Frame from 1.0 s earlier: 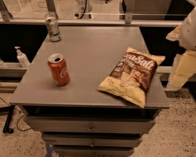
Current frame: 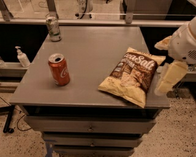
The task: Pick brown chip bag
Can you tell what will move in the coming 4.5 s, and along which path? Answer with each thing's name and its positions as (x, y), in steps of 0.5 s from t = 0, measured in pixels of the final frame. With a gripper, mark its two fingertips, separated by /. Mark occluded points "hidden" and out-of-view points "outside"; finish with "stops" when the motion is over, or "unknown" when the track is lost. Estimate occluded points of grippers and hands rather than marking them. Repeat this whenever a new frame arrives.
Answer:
brown chip bag: (132, 76) (132, 76) (132, 76) (132, 76) (131, 76) (130, 75) (131, 74) (133, 71) (135, 63) (137, 54)
robot gripper with yellow fingers: (157, 93)/(155, 46) (142, 95)/(146, 52) (127, 98)/(138, 59) (118, 102)/(132, 67) (116, 96)/(125, 75) (117, 89)/(120, 82) (120, 85)/(121, 81) (124, 76)/(125, 72) (129, 59)/(130, 56) (133, 42)/(134, 38)

